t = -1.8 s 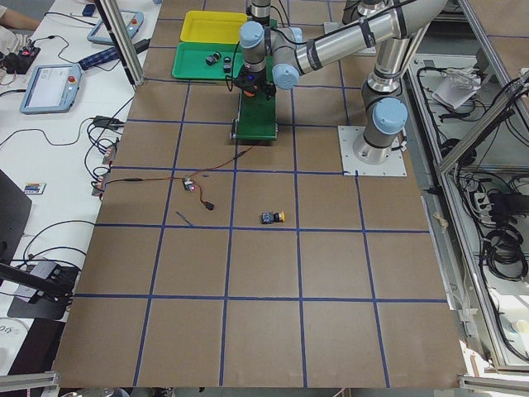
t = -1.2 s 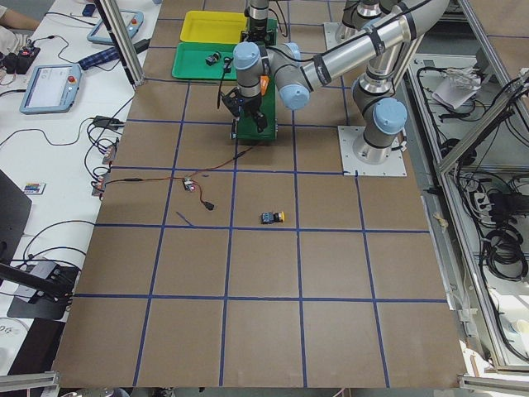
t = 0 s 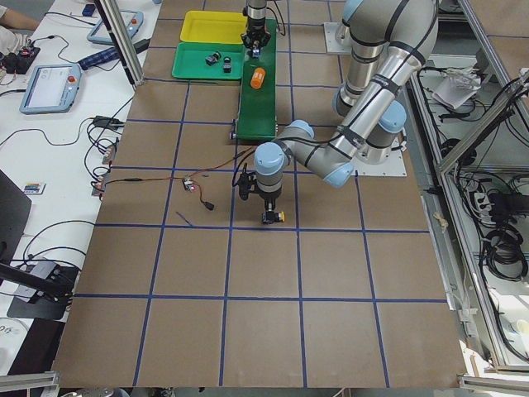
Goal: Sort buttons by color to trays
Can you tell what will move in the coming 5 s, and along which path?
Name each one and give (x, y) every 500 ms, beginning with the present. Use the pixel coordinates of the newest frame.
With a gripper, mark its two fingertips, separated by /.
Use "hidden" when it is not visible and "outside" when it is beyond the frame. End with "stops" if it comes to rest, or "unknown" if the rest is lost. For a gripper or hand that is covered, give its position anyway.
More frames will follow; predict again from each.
yellow push button: (273, 218) (273, 218) (268, 206) (262, 193) (259, 164) (256, 129) (254, 94) (256, 90) (258, 87) (259, 84) (260, 81)
yellow push button: (255, 50) (242, 29) (233, 26) (225, 25) stops
orange cylinder: (258, 78) (259, 75) (259, 73) (259, 71) (259, 69) (259, 66) (259, 64) (260, 61) (260, 59) (261, 56) (261, 54)
robot's left gripper: (270, 217)/(270, 195) (268, 226)/(268, 206) (267, 222)/(267, 213) (258, 204)/(259, 195) (247, 160)/(247, 152) (245, 129)/(240, 122) (253, 102)/(246, 97) (263, 91)/(255, 89) (266, 91)/(247, 85) (262, 86)/(247, 73) (261, 66)/(255, 48)
robot's right gripper: (254, 55)/(260, 54) (241, 36)/(247, 35) (230, 17)/(234, 15) (224, 18)/(229, 15) (222, 12)/(233, 4) outside outside stops

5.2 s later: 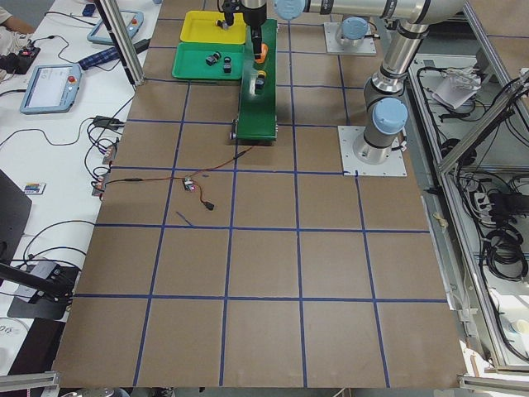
yellow push button: (260, 80) (260, 77) (260, 75) (260, 72) (260, 70) (260, 67) (260, 65) (261, 63) (261, 60) (261, 58) (258, 55)
orange cylinder: (260, 53) (261, 51) (261, 48) (261, 46) (261, 44) (262, 42) (262, 40) hidden hidden hidden hidden
robot's right gripper: outside outside outside outside (251, 8)/(267, 1) (247, 27)/(266, 25) (251, 39)/(270, 38) (252, 48)/(270, 48) (251, 57)/(269, 57) stops

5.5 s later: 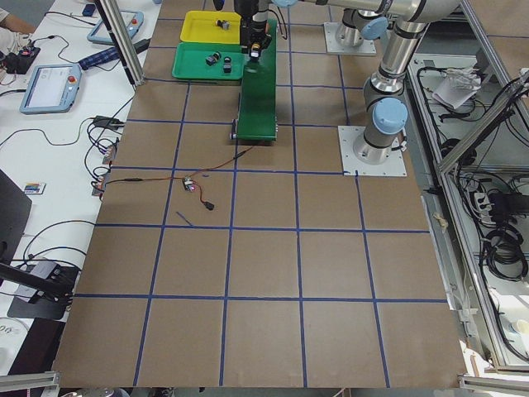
yellow push button: (255, 53) (244, 35) (233, 23) (224, 20) (219, 21) (219, 26) (219, 31) stops
orange cylinder: hidden hidden (262, 26) (262, 24) (262, 22) (262, 20) (263, 18) stops
robot's right gripper: (252, 57)/(261, 56) (243, 43)/(252, 42) (229, 24)/(237, 22) (220, 17)/(226, 14) (218, 21)/(223, 18) (217, 18)/(228, 11) outside outside outside stops

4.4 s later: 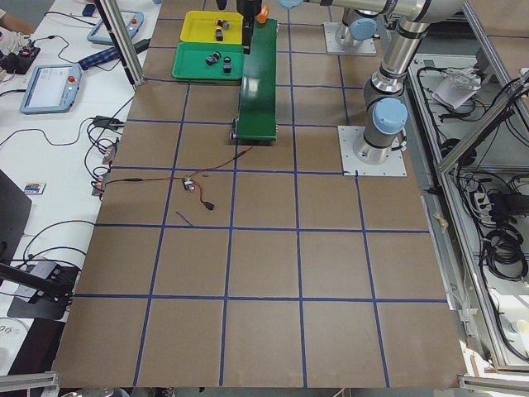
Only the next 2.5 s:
orange cylinder: (259, 14) (266, 13) (272, 12) stops

